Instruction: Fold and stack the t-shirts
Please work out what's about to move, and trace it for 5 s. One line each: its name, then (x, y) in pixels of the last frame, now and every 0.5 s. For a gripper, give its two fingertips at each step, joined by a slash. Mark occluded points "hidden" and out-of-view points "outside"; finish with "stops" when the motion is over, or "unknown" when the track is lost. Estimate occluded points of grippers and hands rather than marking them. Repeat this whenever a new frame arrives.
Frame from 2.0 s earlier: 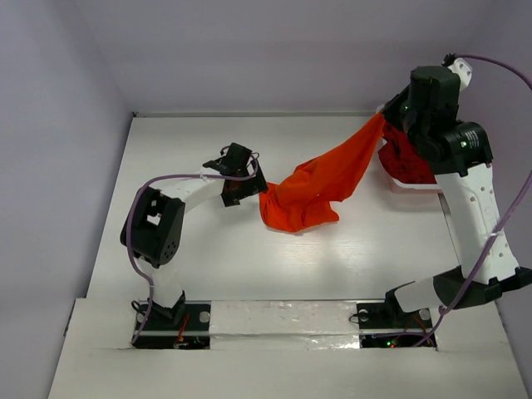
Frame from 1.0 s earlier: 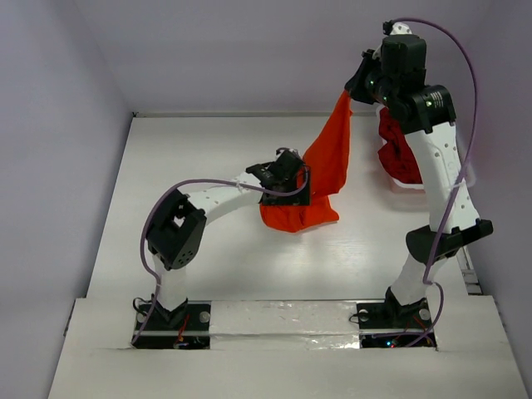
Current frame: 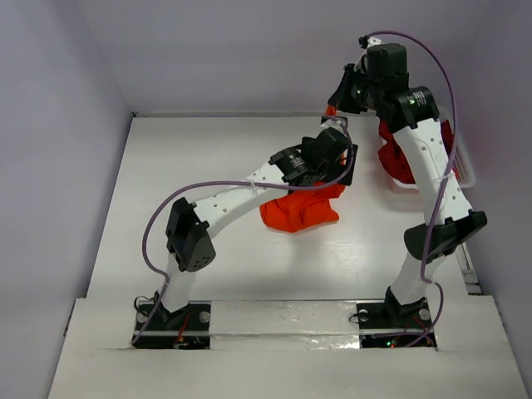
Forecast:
orange t-shirt: (308, 183) (306, 181) (305, 181) (298, 179) (290, 177) (278, 184) (266, 194) (252, 199) (256, 201) stops
robot's left gripper: (318, 168)/(348, 174) (319, 156)/(351, 163) (330, 157)/(333, 157) (315, 161)/(317, 162) (256, 138)/(259, 138) (225, 156)/(227, 156) (188, 170)/(190, 169) (176, 193)/(186, 185) (189, 184)/(210, 164) (193, 187)/(216, 167) (203, 187)/(226, 173)
robot's right gripper: (329, 100)/(329, 100) (319, 94)/(319, 94) (318, 95)/(318, 95) (314, 97)/(314, 97) (311, 107)/(311, 107) (289, 130)/(289, 130) (258, 166)/(258, 166) (237, 172)/(237, 172) (230, 189)/(230, 189) (223, 199)/(243, 194) (233, 172)/(256, 168)

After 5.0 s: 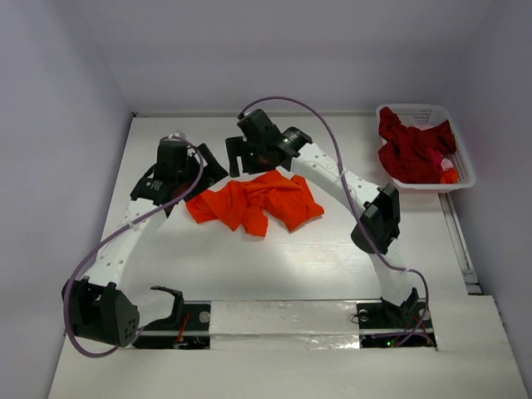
orange t-shirt: (257, 202) (257, 202) (257, 202) (257, 202) (257, 202) (257, 202) (257, 202) (257, 202) (253, 200) (249, 197) (241, 194)
robot's left gripper: (203, 187)/(226, 173) (207, 224)/(231, 213) (215, 225)/(238, 216) (224, 227)/(244, 219) (225, 228)/(240, 223) (225, 230)/(239, 225) (230, 224)/(238, 221) (232, 225)/(237, 224) (233, 226)/(235, 226) (229, 180)/(231, 179) (181, 162)/(183, 161)
robot's right gripper: (233, 172)/(256, 168) (261, 149)/(284, 151) (262, 150)/(285, 151) (262, 149)/(284, 151) (262, 147)/(285, 150) (261, 148)/(283, 150) (261, 148)/(283, 150) (260, 148)/(283, 150) (261, 150)/(283, 153) (276, 162)/(297, 164) (280, 165)/(300, 167)

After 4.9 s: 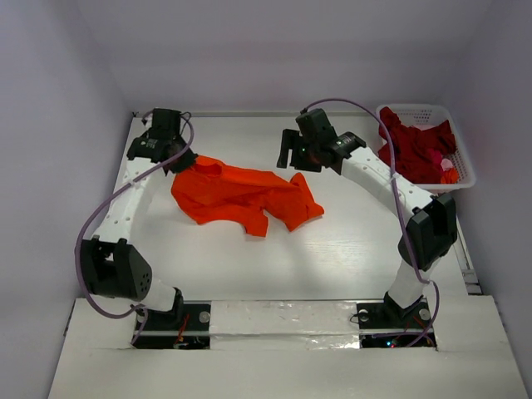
orange t-shirt: (243, 194) (235, 195) (220, 198) (219, 199) (219, 199) (219, 198) (221, 193) (225, 191) (227, 191) (234, 198) (238, 203)
robot's left gripper: (190, 164)/(192, 163) (173, 162)/(175, 161) (148, 173)/(150, 171) (155, 178)/(156, 176) (154, 175)/(156, 173) (154, 173)/(155, 172) (152, 168)/(153, 167) (150, 164)/(151, 163) (151, 164)/(152, 162) (154, 173)/(156, 171) (153, 171)/(155, 170)
robot's right gripper: (279, 163)/(300, 166) (278, 168)/(298, 170) (277, 168)/(298, 170) (264, 187)/(280, 188) (265, 192)/(279, 193) (270, 190)/(272, 191) (295, 171)/(295, 171) (323, 156)/(323, 156) (319, 193)/(319, 193) (312, 215)/(317, 216) (307, 207)/(327, 211)

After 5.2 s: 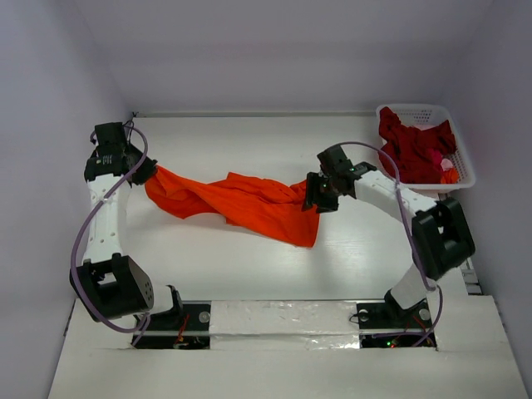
robot's right gripper: (302, 209)/(315, 211) (294, 201)/(306, 203) (293, 201)/(304, 203) (294, 206)/(306, 208) (293, 206)/(305, 208) (293, 210)/(304, 213) (299, 204)/(309, 208) (301, 203)/(305, 205) (298, 202)/(305, 206) (295, 203)/(300, 206) (298, 206)/(299, 207)

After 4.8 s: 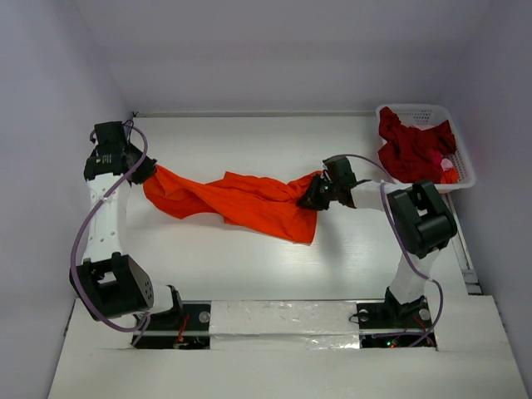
orange t-shirt: (239, 203) (238, 198) (235, 194) (236, 183) (240, 165) (247, 142) (250, 113) (253, 140) (258, 189) (254, 165) (245, 106)
robot's left gripper: (153, 171)/(154, 169) (153, 171)/(154, 169) (153, 171)/(154, 169) (156, 164)/(158, 162) (156, 130)/(158, 128) (175, 98)/(176, 96) (170, 51)/(171, 50) (161, 60)/(163, 59) (146, 84)/(148, 85) (153, 60)/(155, 59) (154, 56)/(155, 54)
robot's right gripper: (296, 205)/(299, 206) (303, 194)/(303, 194) (303, 169)/(303, 169) (307, 143)/(307, 143) (332, 110)/(332, 110) (331, 80)/(331, 80) (351, 50)/(351, 50) (374, 72)/(374, 72) (412, 102)/(412, 102) (370, 54)/(370, 54) (357, 51)/(357, 51)

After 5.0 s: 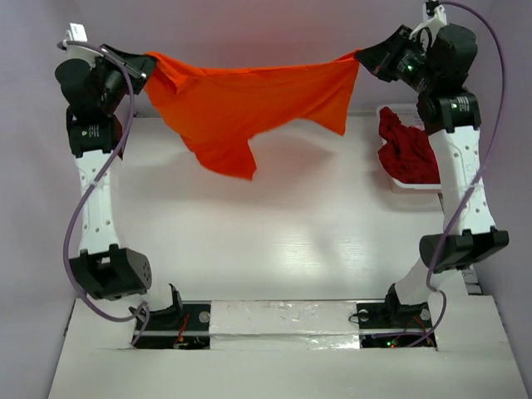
orange t-shirt: (245, 106) (254, 140) (252, 158) (250, 176) (246, 165) (254, 143) (268, 206) (277, 274) (267, 291) (271, 281) (272, 258)
robot's left gripper: (154, 56)/(155, 54) (145, 84)/(147, 83) (142, 126)/(144, 126) (155, 95)/(156, 93) (170, 106)/(171, 105) (179, 90)/(180, 89) (160, 132)/(162, 133) (157, 203)/(159, 205) (137, 243)/(139, 247) (139, 212)/(141, 214) (178, 167)/(179, 166)
robot's right gripper: (358, 51)/(358, 51) (395, 89)/(395, 89) (429, 143)/(429, 143) (366, 102)/(366, 102) (340, 100)/(340, 100) (351, 88)/(351, 88) (427, 155)/(427, 155) (454, 238)/(454, 238) (452, 247)/(452, 247) (453, 258)/(453, 258) (393, 196)/(393, 196)

